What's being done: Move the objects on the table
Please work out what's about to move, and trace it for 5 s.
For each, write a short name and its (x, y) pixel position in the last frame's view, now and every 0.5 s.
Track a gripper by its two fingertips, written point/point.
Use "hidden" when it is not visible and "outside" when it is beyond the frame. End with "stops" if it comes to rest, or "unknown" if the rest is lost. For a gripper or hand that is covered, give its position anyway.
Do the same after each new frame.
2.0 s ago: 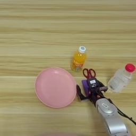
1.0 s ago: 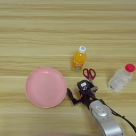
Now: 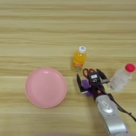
clear bottle with red cap: (121, 79) (121, 79) (121, 79) (121, 79) (121, 79) (121, 79) (121, 79) (121, 79) (120, 79) (120, 78) (113, 77)
black robot gripper: (77, 74)/(96, 69) (85, 64)/(107, 61) (95, 57)/(119, 54) (109, 57)/(133, 57) (112, 61)/(135, 63) (112, 64)/(135, 67) (112, 68)/(133, 72) (110, 71)/(132, 74) (112, 71)/(129, 74) (114, 72)/(128, 74) (107, 70)/(122, 72)

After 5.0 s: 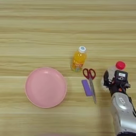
clear bottle with red cap: (113, 77) (106, 70) (98, 66) (88, 63) (70, 69) (64, 71) (58, 71) (52, 71) (51, 77) (51, 80) (51, 81)
black robot gripper: (107, 70)/(122, 72) (99, 64)/(115, 65) (91, 61)/(108, 62) (80, 59)/(99, 60) (63, 67)/(81, 65) (57, 69)/(74, 66) (50, 69)/(67, 64) (44, 70)/(60, 64) (44, 76)/(58, 69) (44, 79)/(58, 72) (41, 79)/(56, 69)

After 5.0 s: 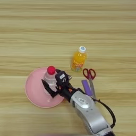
black robot gripper: (41, 79)/(56, 69) (41, 79)/(56, 68) (40, 78)/(56, 66) (39, 73)/(56, 62) (39, 68)/(57, 56) (47, 58)/(66, 48) (58, 48)/(78, 40) (66, 43)/(86, 38) (71, 42)/(91, 38) (72, 44)/(91, 41) (73, 48)/(91, 45)

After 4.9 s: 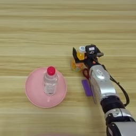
orange juice bottle with white cap: (79, 60) (79, 60) (79, 60) (79, 60) (79, 59) (81, 57) (87, 52) (100, 54) (110, 59) (111, 65) (112, 71)
black robot gripper: (73, 47)/(91, 44) (72, 50)/(90, 47) (71, 52)/(89, 49) (71, 53)/(88, 50) (72, 52)/(86, 50) (74, 50)/(87, 49) (80, 44)/(94, 44) (94, 46)/(108, 47) (103, 51)/(118, 52) (104, 57)/(120, 58) (106, 62)/(122, 63)

